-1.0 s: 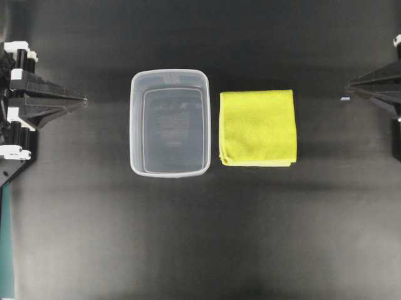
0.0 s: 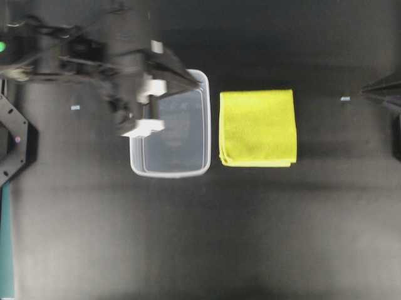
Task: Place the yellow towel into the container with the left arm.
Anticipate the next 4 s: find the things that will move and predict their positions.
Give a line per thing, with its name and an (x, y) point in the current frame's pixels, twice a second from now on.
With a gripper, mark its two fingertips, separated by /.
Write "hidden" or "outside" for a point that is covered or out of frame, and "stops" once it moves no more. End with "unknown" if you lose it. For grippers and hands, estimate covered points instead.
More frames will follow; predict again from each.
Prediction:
yellow towel: (258, 128) (258, 128) (258, 128) (258, 128) (262, 127) (284, 121) (198, 122) (174, 123) (175, 117)
robot's left gripper: (198, 78)/(199, 83) (240, 71)/(246, 117) (258, 104)/(258, 143) (256, 121)/(253, 154) (257, 139)/(256, 144) (274, 101)/(273, 109) (182, 104)/(181, 111) (161, 109)/(160, 115) (163, 90)/(160, 126)
robot's right gripper: (364, 96)/(363, 86) (377, 115)/(371, 64) outside outside/(395, 62) outside outside outside stops

